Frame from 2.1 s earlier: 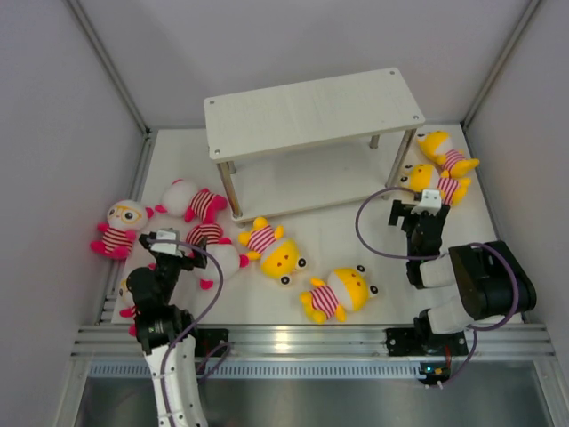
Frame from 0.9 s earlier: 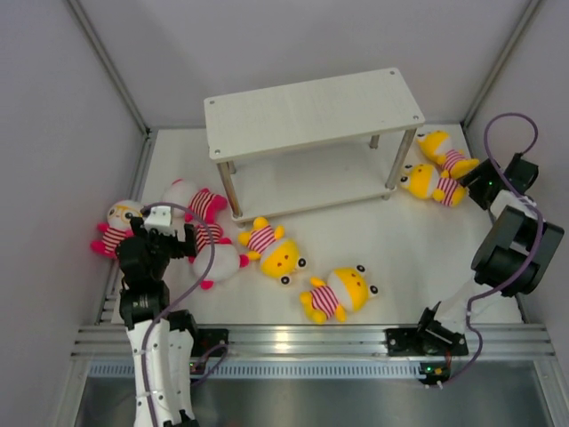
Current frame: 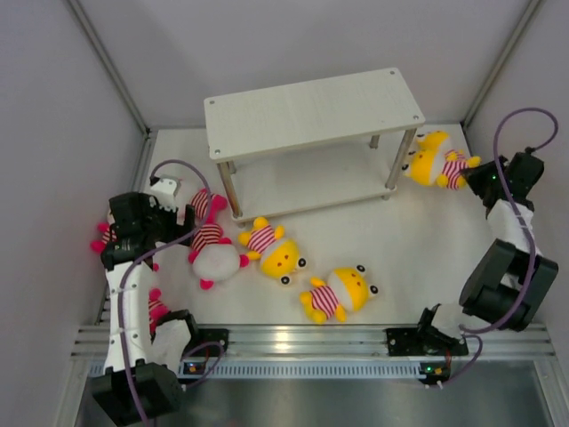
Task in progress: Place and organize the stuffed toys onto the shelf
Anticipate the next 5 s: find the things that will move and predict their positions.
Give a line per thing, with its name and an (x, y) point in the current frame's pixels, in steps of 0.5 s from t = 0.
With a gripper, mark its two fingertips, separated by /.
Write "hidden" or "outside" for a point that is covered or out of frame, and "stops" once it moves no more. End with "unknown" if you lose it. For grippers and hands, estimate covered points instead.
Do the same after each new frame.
yellow frog plush in striped shirt: (436, 169) (458, 58) (382, 87) (362, 88) stops
yellow frog plush in striped shirt: (445, 154) (445, 154) (445, 154) (445, 154) (445, 154) (445, 154) (445, 154) (444, 151) (456, 138) (486, 62) (382, 50)
robot's left gripper: (164, 219)/(195, 227) (144, 221)/(178, 217) (145, 221)/(179, 217) (145, 222)/(179, 217) (145, 221)/(179, 217) (149, 221)/(183, 218) (151, 223)/(185, 221) (154, 227)/(185, 225) (159, 222)/(189, 224) (161, 218)/(191, 221) (166, 218)/(196, 223)
robot's right gripper: (462, 172)/(462, 173) (487, 82)/(488, 84) (405, 106)/(405, 108) (388, 97)/(390, 115) (376, 98)/(380, 117) (416, 82)/(449, 96) (482, 122)/(498, 147) (448, 159)/(459, 180) (453, 166)/(454, 167) (500, 77)/(501, 78) (393, 80)/(394, 81)

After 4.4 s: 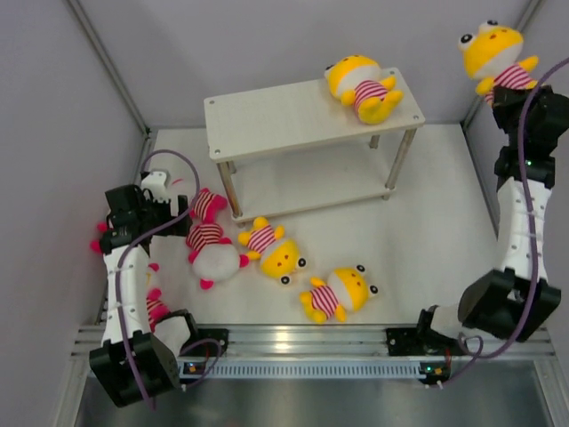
yellow frog plush in striped shirt: (363, 87) (363, 87) (363, 87) (363, 87) (363, 87) (363, 87) (363, 87) (363, 87) (363, 87) (369, 86) (385, 84)
yellow frog plush in striped shirt: (499, 63) (395, 51) (332, 73) (310, 89) (296, 115) (295, 123) (297, 123) (296, 125) (294, 123) (315, 99) (332, 88)
robot's left gripper: (161, 218)/(191, 221) (165, 218)/(195, 223) (168, 219)/(198, 224) (168, 219)/(198, 225) (166, 219)/(197, 225) (167, 218)/(197, 224) (165, 174)/(195, 189) (169, 173)/(199, 188) (169, 178)/(199, 193) (171, 184)/(200, 198) (170, 185)/(199, 199)
robot's right gripper: (496, 92)/(497, 94) (418, 74)/(419, 75) (322, 109)/(323, 111) (313, 112)/(319, 123) (318, 109)/(331, 125) (319, 94)/(338, 108) (322, 80)/(352, 82) (307, 116)/(335, 82) (306, 123)/(309, 119) (325, 95)/(327, 95) (341, 85)/(346, 85)

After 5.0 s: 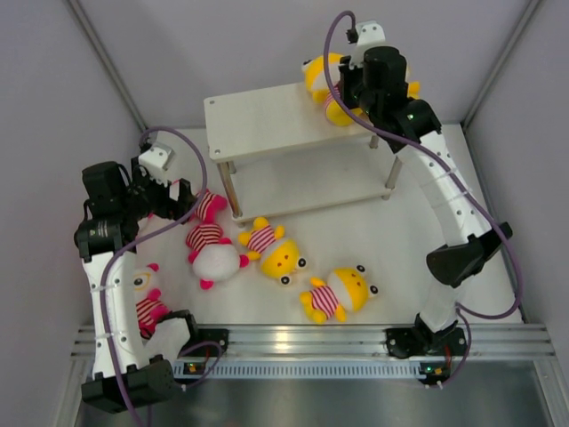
yellow frog plush in striped shirt: (339, 294) (339, 294) (339, 294) (339, 294) (339, 294) (301, 265) (233, 213) (231, 150) (242, 112) (275, 94) (273, 97)
robot's left gripper: (170, 185)/(199, 199) (168, 187)/(199, 201) (162, 195)/(194, 208) (152, 212)/(187, 224) (149, 234)/(184, 246) (153, 236)/(187, 249) (164, 200)/(198, 223) (165, 159)/(200, 192) (177, 140)/(203, 162) (178, 142)/(204, 164) (179, 146)/(205, 169)
robot's right gripper: (340, 86)/(346, 84) (333, 84)/(368, 75) (356, 125)/(397, 107) (312, 241)/(332, 218) (306, 329)/(321, 307) (320, 308)/(320, 307) (258, 248)/(258, 247) (251, 144)/(251, 143) (263, 134)/(263, 133) (293, 114)/(293, 113) (300, 121)/(302, 99)

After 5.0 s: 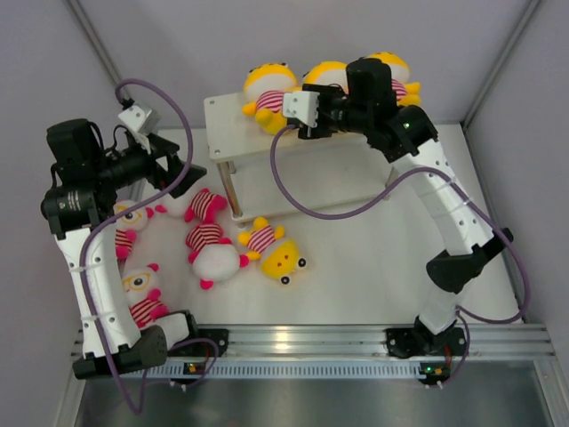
yellow frog plush in striped shirt: (272, 250) (272, 250) (272, 250) (272, 250) (270, 263) (269, 262) (263, 256) (257, 249) (242, 215) (203, 144) (193, 105)
robot's left gripper: (179, 146)/(205, 169) (187, 192)/(211, 208) (206, 229)/(225, 248) (203, 227)/(224, 248) (211, 226)/(229, 248) (219, 235)/(230, 265) (225, 236)/(232, 270) (230, 250)/(230, 251) (217, 221)/(218, 222) (175, 159)/(176, 159) (174, 110)/(176, 110)
robot's right gripper: (300, 121)/(302, 99) (306, 137)/(316, 89) (273, 236)/(293, 201) (270, 266)/(290, 246) (284, 268)/(285, 267) (283, 255)/(283, 254) (284, 248)/(284, 247) (273, 245)/(272, 244) (285, 246)/(282, 211) (299, 213)/(314, 176) (304, 201)/(325, 167)

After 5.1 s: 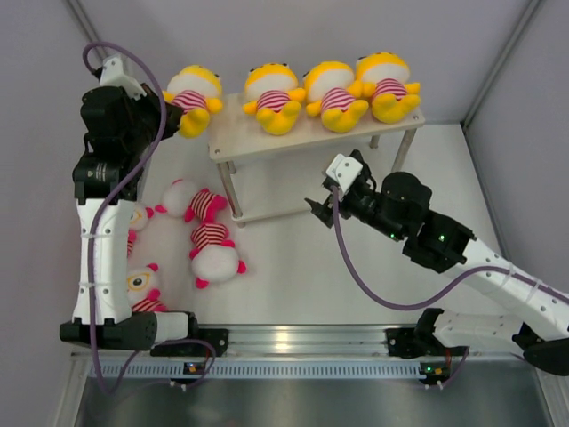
yellow frog plush in striped shirt: (193, 99) (212, 103) (225, 103) stops
pink and white panda plush: (214, 254) (214, 254) (214, 254) (214, 254) (214, 254) (214, 254) (214, 254) (218, 248) (221, 240) (221, 231) (225, 226)
robot's left gripper: (178, 109)/(179, 108) (198, 113)/(199, 112) (217, 114)/(218, 114) (211, 118)/(224, 113) (187, 117)/(218, 115) (158, 137)/(197, 147) (157, 206)/(192, 227) (163, 221)/(193, 252) (174, 218)/(197, 257) (195, 220)/(209, 260) (213, 240)/(214, 241)
robot's right gripper: (306, 197)/(329, 164) (312, 195)/(337, 165) (317, 191)/(344, 164) (319, 190)/(346, 163) (305, 208)/(327, 177) (259, 270)/(270, 239) (227, 280)/(234, 251) (233, 269)/(234, 267) (232, 259)/(233, 257) (230, 243)/(231, 241) (232, 248)/(233, 245)

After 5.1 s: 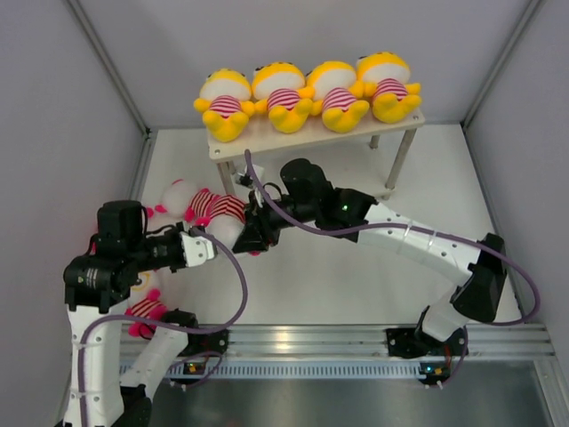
pink and white panda plush: (226, 225) (240, 229) (247, 228) (247, 228) (251, 227) (284, 235) (326, 205) (312, 187) (316, 180) (330, 176) (346, 169)
robot's left gripper: (215, 242)/(215, 242) (226, 239)/(226, 241) (230, 233)/(231, 235) (229, 232)/(229, 233) (227, 227)/(230, 236) (193, 201)/(217, 222) (184, 199)/(211, 220) (184, 199)/(211, 220) (187, 200)/(213, 222) stops
robot's right gripper: (232, 250)/(235, 243) (281, 241)/(295, 203) (280, 238)/(295, 203) (266, 247)/(278, 213) (265, 221)/(266, 219) (302, 247)/(303, 246) (340, 230)/(341, 230) (322, 201)/(333, 201) (330, 192)/(334, 193) (350, 193)/(351, 193) (361, 184)/(362, 184)

